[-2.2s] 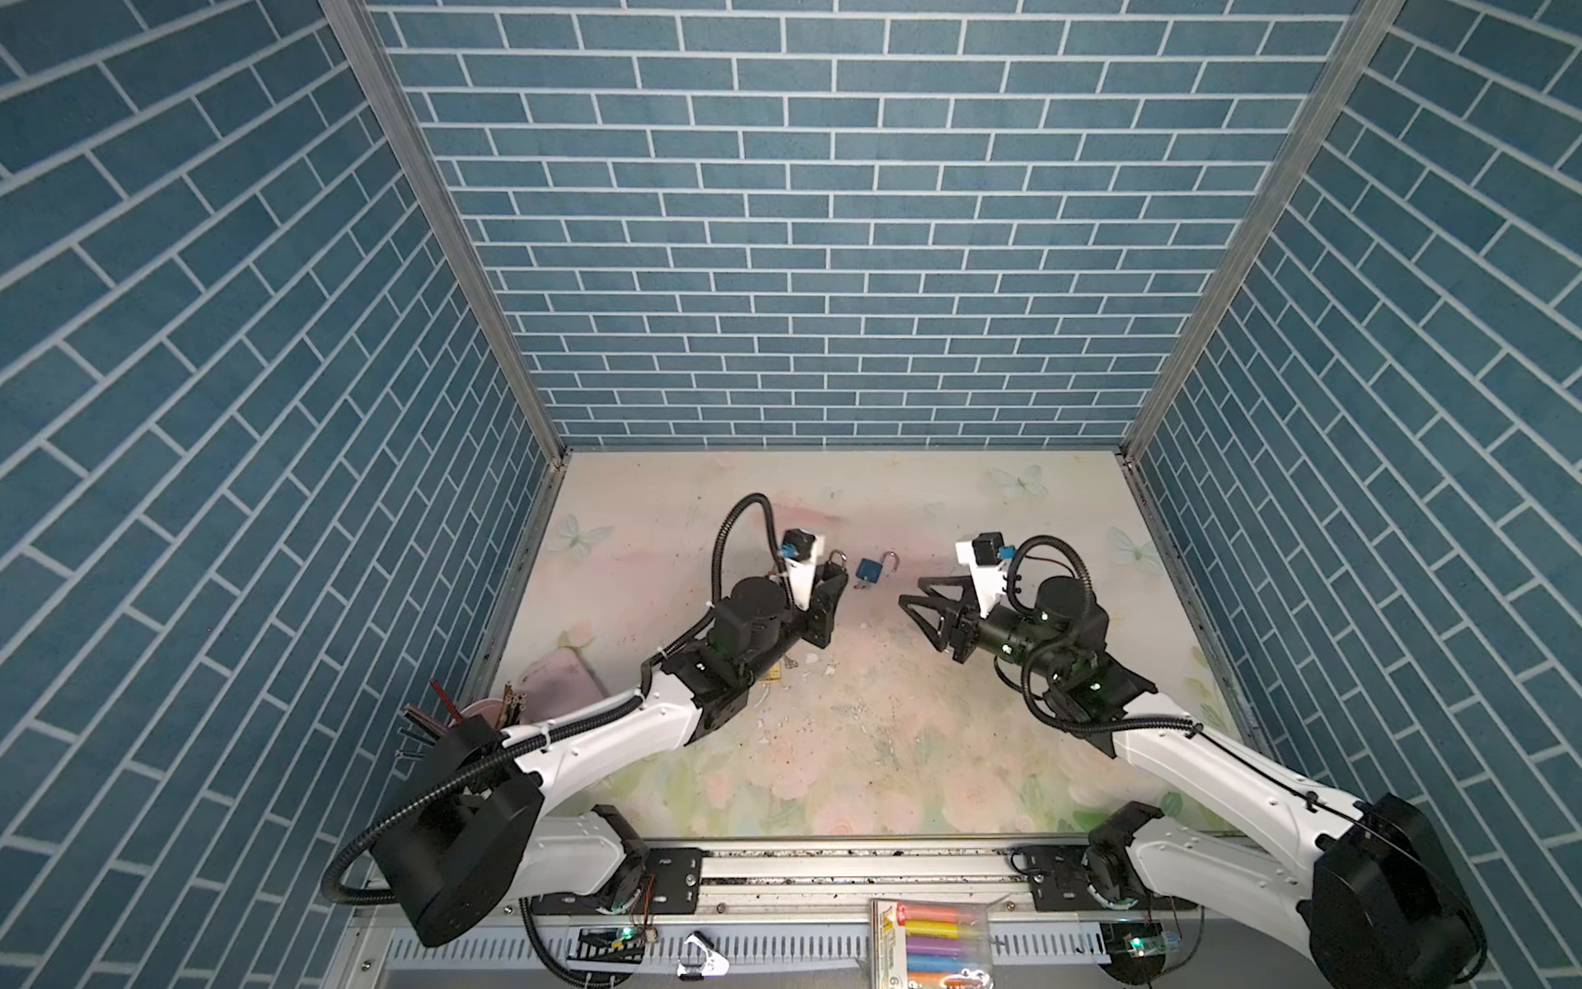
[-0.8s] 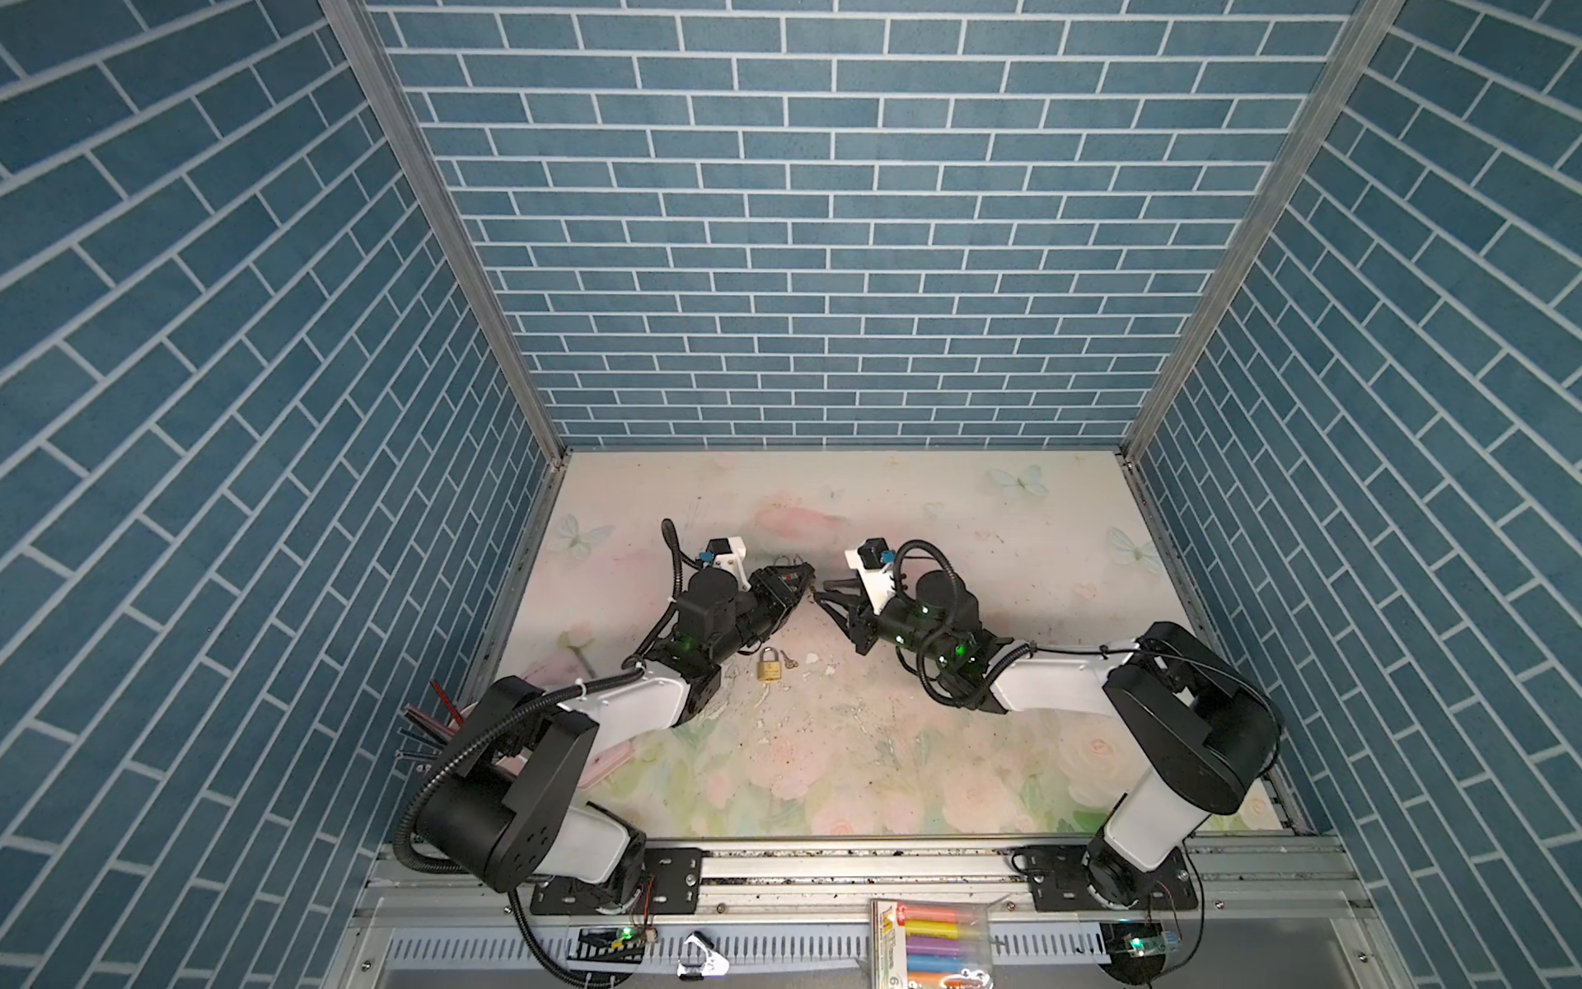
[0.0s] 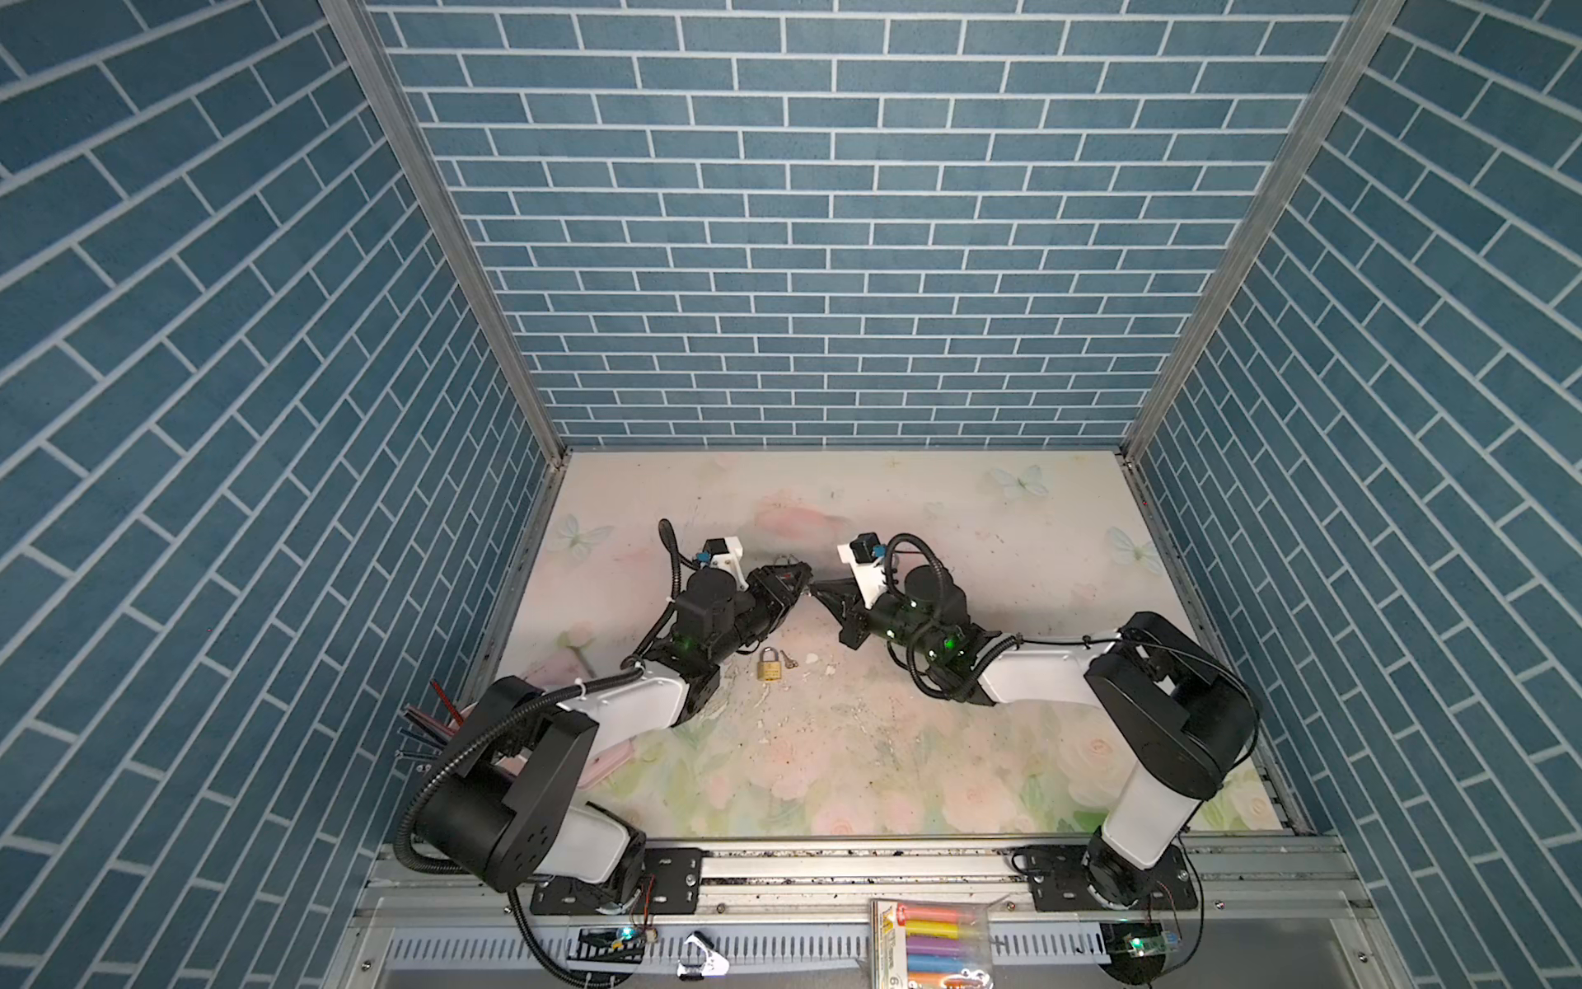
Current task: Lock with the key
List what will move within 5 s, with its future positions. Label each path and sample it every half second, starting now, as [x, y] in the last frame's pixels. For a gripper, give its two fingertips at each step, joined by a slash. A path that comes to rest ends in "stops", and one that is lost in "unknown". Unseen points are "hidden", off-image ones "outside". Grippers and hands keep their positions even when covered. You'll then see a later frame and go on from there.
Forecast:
small black padlock: [794, 569] [788, 564] [734, 502] hidden hidden hidden hidden [858, 663] stops
small metal key: [808, 586] [808, 586] [823, 618] [887, 611] [918, 613] [925, 619] [928, 622] [917, 618] [891, 632] [863, 646] [835, 648]
robot's left gripper: [800, 580]/[808, 568] [793, 575]/[800, 563] [737, 513]/[747, 501] [845, 618]/[865, 619] [852, 664]/[872, 664] [844, 672]/[864, 669] [844, 667]/[872, 664] [845, 612]/[886, 612] [729, 563]/[782, 562] [720, 561]/[772, 559] [709, 574]/[762, 567]
robot's right gripper: [811, 588]/[812, 587] [812, 590]/[812, 590] [835, 624]/[835, 624] [912, 601]/[912, 601] [928, 621]/[929, 621] [935, 625]/[936, 625] [939, 629]/[939, 629] [936, 616]/[936, 615] [901, 639]/[901, 638] [869, 645]/[869, 645] [841, 652]/[842, 652]

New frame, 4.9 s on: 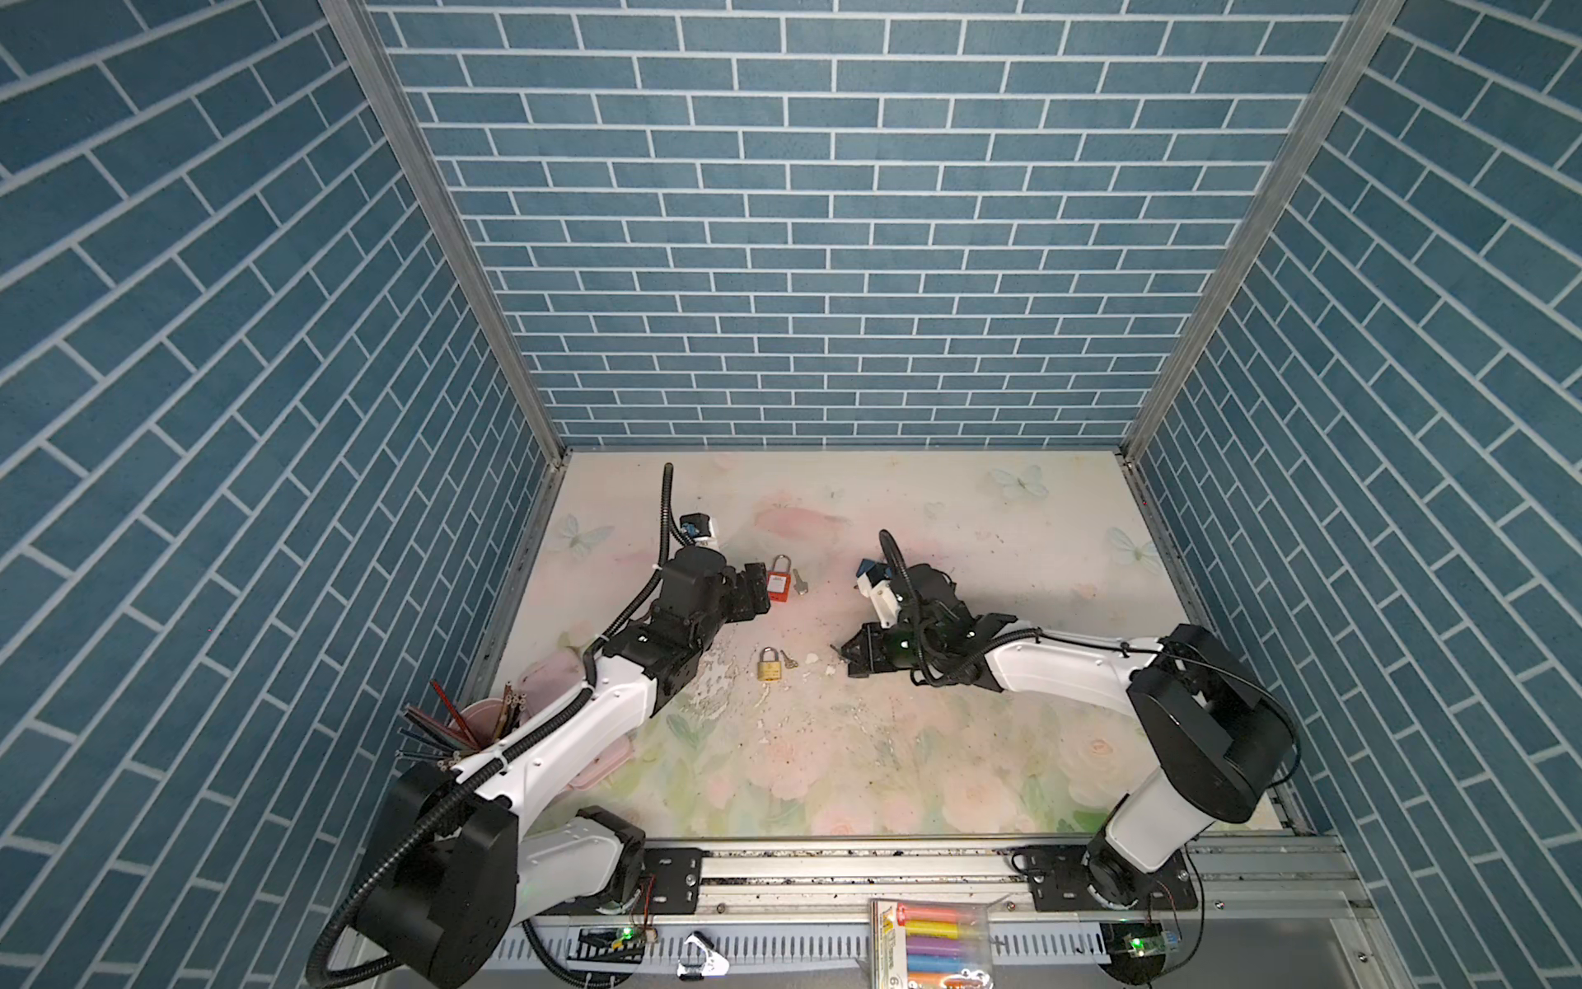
robot's left gripper: [710, 574]/[762, 567] [705, 567]/[758, 560] [706, 567]/[758, 560] [706, 567]/[758, 559] [705, 566]/[757, 559] [706, 566]/[758, 558] [707, 566]/[759, 558] [708, 567]/[760, 559] [707, 568]/[759, 560] [688, 583]/[730, 560] [753, 565]/[803, 559]
robot's right gripper: [843, 651]/[843, 651] [839, 656]/[839, 656] [845, 662]/[846, 662] [842, 666]/[852, 664] [840, 660]/[862, 655] [850, 656]/[871, 651] [850, 660]/[869, 655] [846, 664]/[865, 658] [850, 651]/[874, 645] [950, 588]/[976, 592] [950, 583]/[972, 590]

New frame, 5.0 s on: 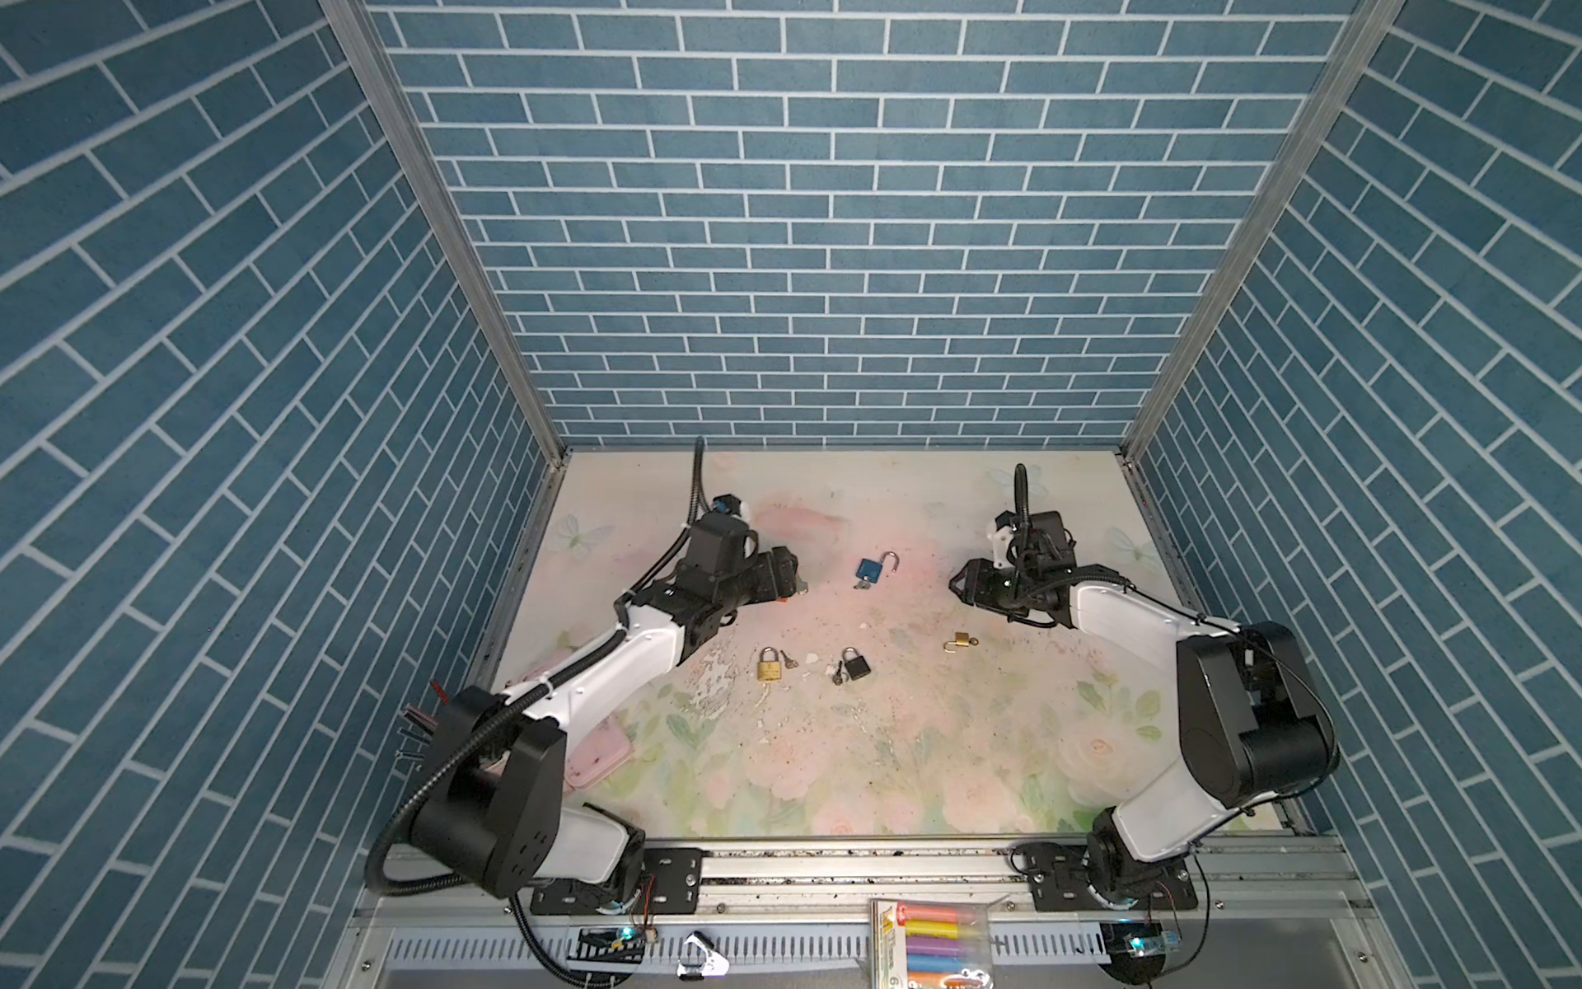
blue padlock: [875, 571] [875, 571] hidden hidden hidden [887, 572] [886, 591] [885, 598] [890, 598] [887, 616] [887, 618]
robot's left gripper: [747, 570]/[795, 562] [814, 566]/[863, 579] [845, 564]/[891, 580] [850, 566]/[882, 578] [859, 568]/[878, 576] [863, 544]/[881, 559] [857, 582]/[868, 605] [864, 579]/[874, 604] [870, 588]/[880, 614] [869, 604]/[876, 630] [870, 605]/[877, 631]
robot's right gripper: [951, 584]/[973, 591] [941, 596]/[968, 602] [946, 596]/[978, 603] [947, 598]/[978, 604] [948, 598]/[978, 603] [959, 567]/[985, 570] [896, 640]/[911, 630] [905, 609]/[922, 607] [917, 560]/[935, 562] [926, 585]/[939, 590] [903, 614]/[912, 621]

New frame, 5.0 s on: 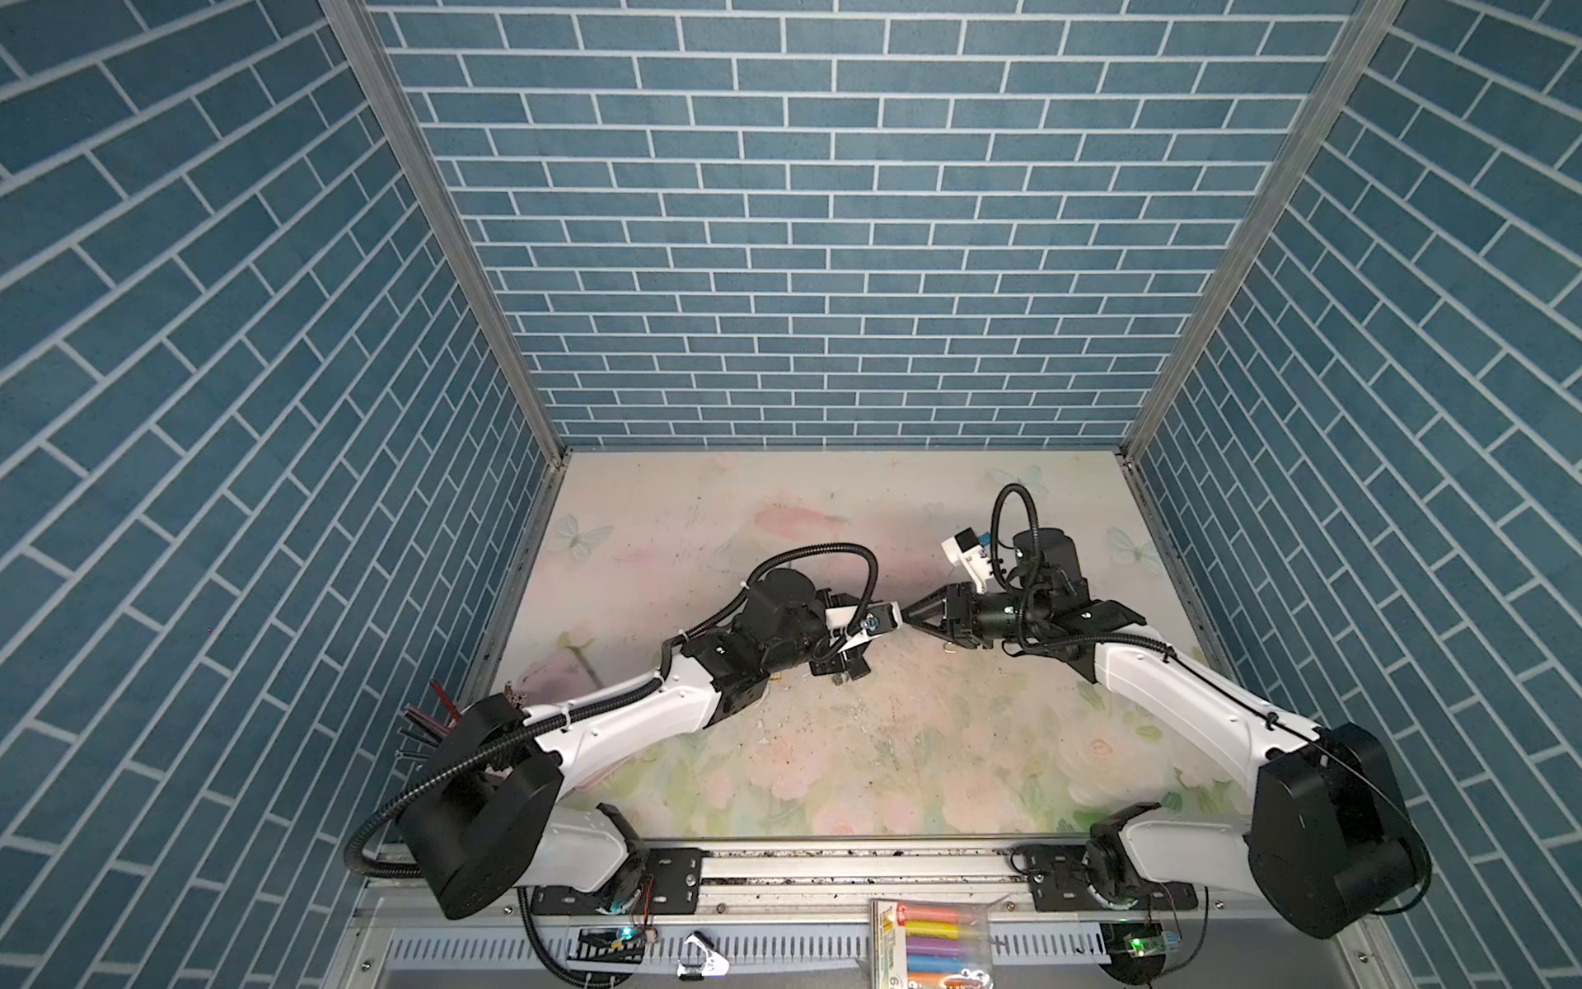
small metal key: [838, 673] [838, 673] hidden hidden hidden [838, 673] [838, 673] hidden hidden [724, 801] [719, 804]
blue padlock: [887, 618] [887, 618] [892, 626] [890, 626] [887, 626] [889, 624] [886, 623] [881, 632] [865, 670] [863, 702] [882, 665]
robot's left gripper: [870, 605]/[877, 631] [873, 609]/[880, 635] [878, 622]/[885, 648] [876, 617]/[884, 642] [872, 617]/[880, 642] [869, 618]/[877, 643] [863, 620]/[871, 644] [853, 628]/[862, 651] [852, 639]/[861, 662] [930, 529]/[932, 532] [822, 498]/[873, 537]
robot's right gripper: [903, 614]/[912, 621] [904, 611]/[906, 612] [906, 624]/[907, 623] [902, 621]/[903, 621] [893, 623]/[894, 623] [889, 625]/[890, 625] [880, 627]/[880, 626] [868, 635]/[869, 635] [865, 648]/[866, 647] [874, 682]/[874, 682] [895, 645]/[896, 645]

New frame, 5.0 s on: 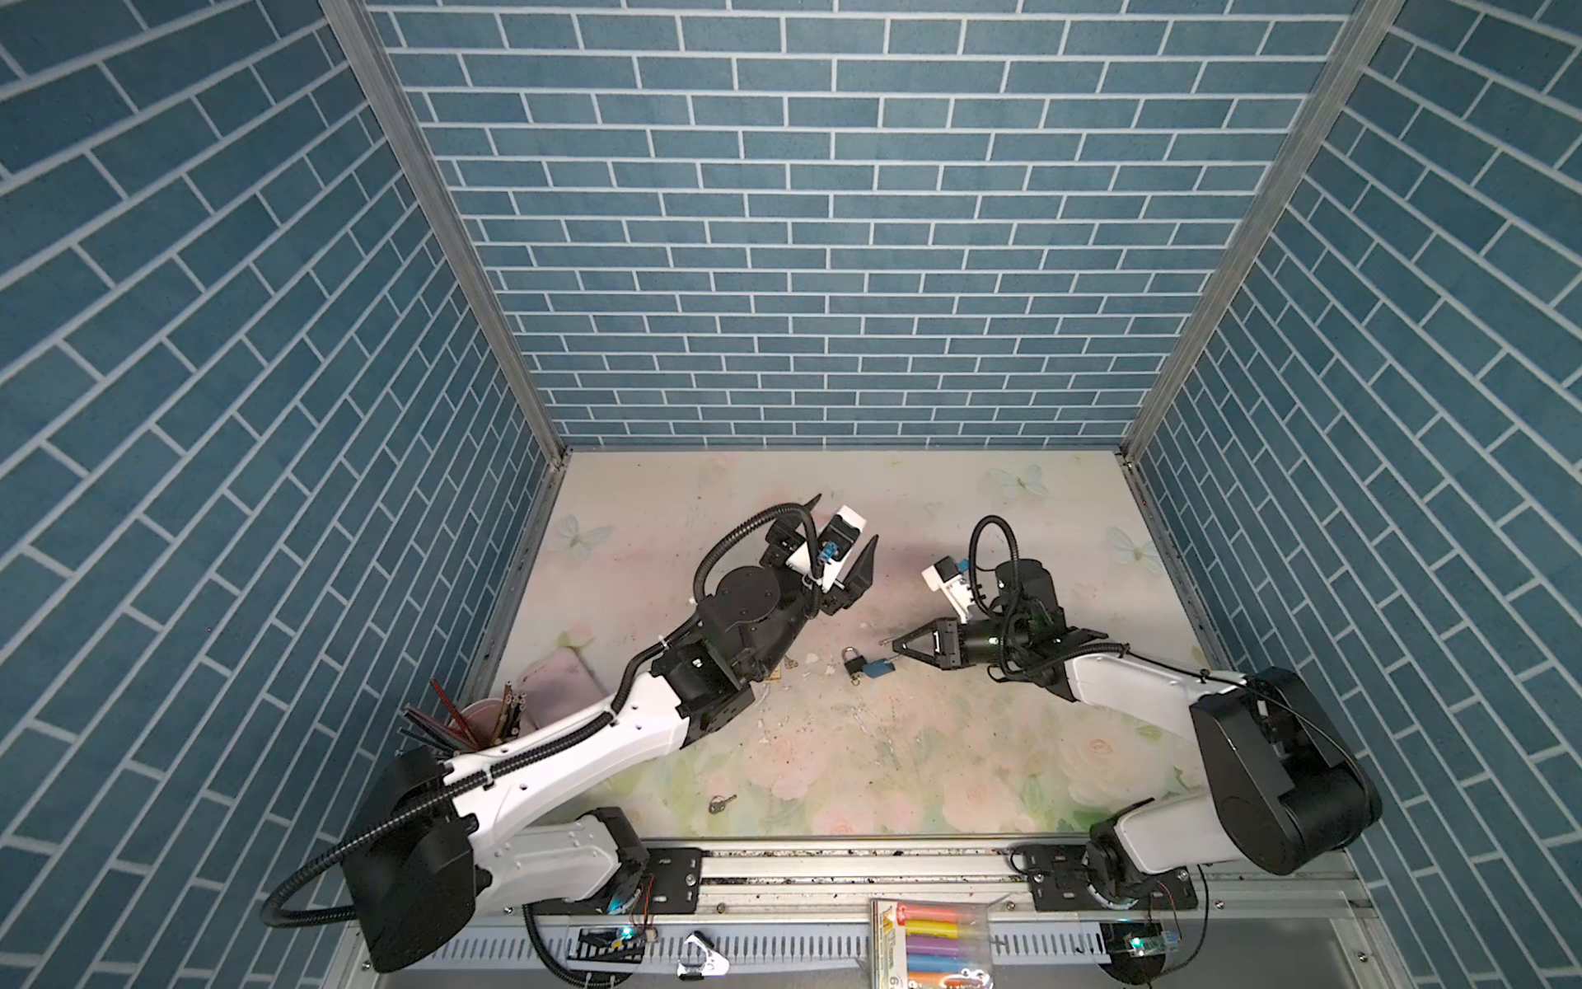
blue padlock: [882, 665] [892, 668] [899, 696] [903, 708] stops
robot's left gripper: [822, 498]/[874, 537] [718, 516]/[777, 522] [719, 547]/[776, 546] [702, 625]/[755, 605] [703, 734]/[748, 703] [711, 798]/[748, 777] [700, 807]/[734, 796] [712, 799]/[736, 796] [723, 796]/[743, 794] [719, 777]/[755, 772] [696, 820]/[739, 819]
robot's right gripper: [895, 645]/[896, 645] [904, 649]/[905, 649] [914, 688]/[915, 688] [921, 701]/[931, 704] [928, 653]/[949, 653] [916, 653]/[935, 651] [906, 660]/[924, 657] stops

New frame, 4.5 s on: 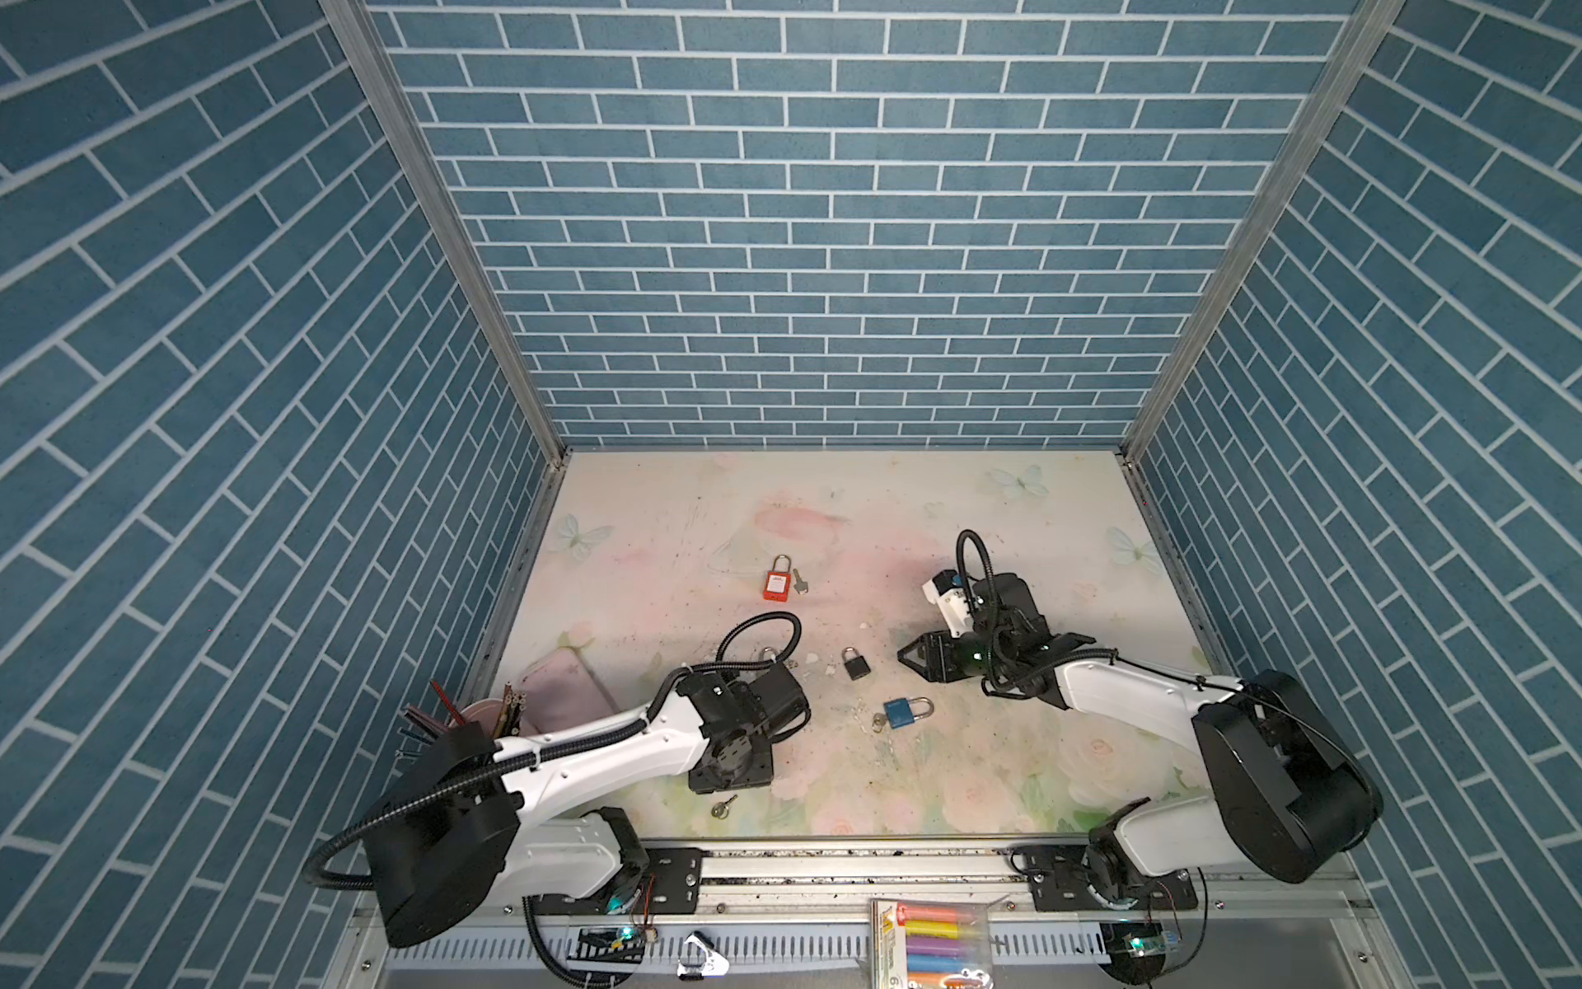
small metal key: [722, 806] hidden hidden hidden hidden hidden [737, 638] stops
robot's left gripper: [719, 777]/[755, 772] [696, 820]/[739, 819] [706, 818]/[735, 817] [722, 810]/[736, 810] [764, 760]/[772, 760] [713, 640]/[749, 623] [721, 612]/[748, 606] stops

